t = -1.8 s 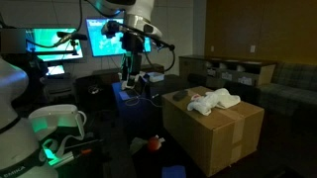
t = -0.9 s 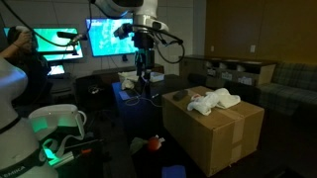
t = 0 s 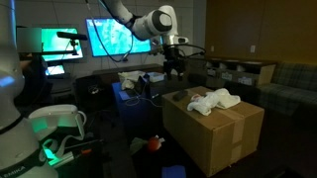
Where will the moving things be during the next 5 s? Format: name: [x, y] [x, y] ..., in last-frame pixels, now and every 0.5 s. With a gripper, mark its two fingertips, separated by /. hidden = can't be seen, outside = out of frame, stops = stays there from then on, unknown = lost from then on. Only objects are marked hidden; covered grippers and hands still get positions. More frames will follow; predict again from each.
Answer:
white plastic bag: [203, 103] [203, 103] [203, 103] [203, 103] [204, 103] [204, 101] [205, 101] [203, 126] [202, 153] [204, 170] hidden
gripper: [182, 81]/[171, 80] [196, 93]/[184, 93] [201, 101]/[189, 100] [204, 110]/[191, 108] [202, 109]/[194, 108] [198, 107]/[197, 107] [201, 103]/[200, 103] [198, 121]/[197, 121] [192, 159]/[192, 158] outside outside

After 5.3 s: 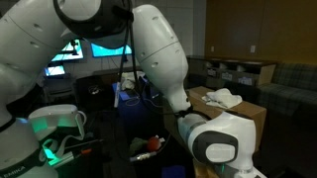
gripper: outside outside outside outside outside outside outside outside outside [198, 153]/[196, 150] [197, 106]/[195, 105]

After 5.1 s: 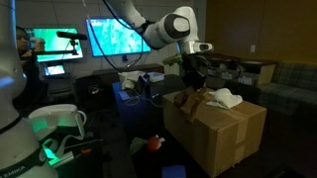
brown teddy bear: [193, 101] [191, 99] [194, 107] [205, 108] [207, 109] stops
gripper: [198, 98]/[196, 97] [196, 96]/[194, 95] [199, 105]/[197, 105] [209, 105]/[207, 105] [216, 113]/[214, 113] [217, 105]/[209, 104] [213, 87]/[202, 88] [215, 84]/[202, 86] [222, 89]/[207, 91] [225, 96]/[210, 96] [225, 101]/[211, 101]

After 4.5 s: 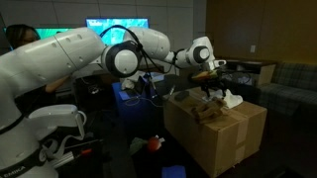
white towel: [223, 99] [224, 99] [221, 95] [216, 90] [211, 84] [209, 79] [207, 75] [198, 76] [185, 81] [172, 86] [164, 98]
gripper: [225, 96]/[210, 97] [225, 101]/[211, 101] [221, 100]/[216, 100] [217, 96]/[214, 96] [210, 84]/[207, 84] [207, 74]/[204, 75] [207, 70]/[204, 70] [197, 70]/[194, 70] [181, 69]/[179, 69] [167, 68]/[165, 68] [161, 89]/[160, 89]

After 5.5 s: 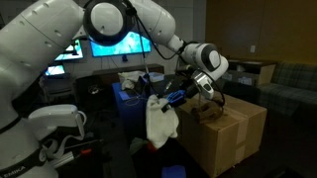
white towel: [161, 121] [180, 151] [179, 161] [176, 169] [174, 176] hidden hidden hidden hidden hidden hidden
gripper: [162, 111]/[161, 110] [180, 142]/[179, 140] [183, 169]/[182, 165] outside outside outside/[172, 174] outside/[169, 166] [164, 158]/[157, 145] [149, 130]/[143, 122] [153, 145]/[149, 135] [157, 154]/[153, 143]

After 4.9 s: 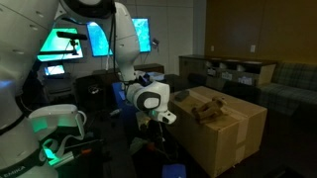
blue cloth: [174, 172] [174, 172] [174, 172] [174, 172] [174, 172] [174, 172] [174, 172] [174, 172] [172, 159] [163, 146] [163, 140]
gripper: [156, 153]/[152, 142] [163, 165]/[158, 152] [164, 169]/[159, 156] [168, 171]/[162, 157] [176, 175]/[168, 160] outside/[166, 164] outside/[169, 166] [179, 176]/[173, 166] [173, 160]/[171, 158] [162, 148]/[161, 146] [164, 141]/[163, 140]

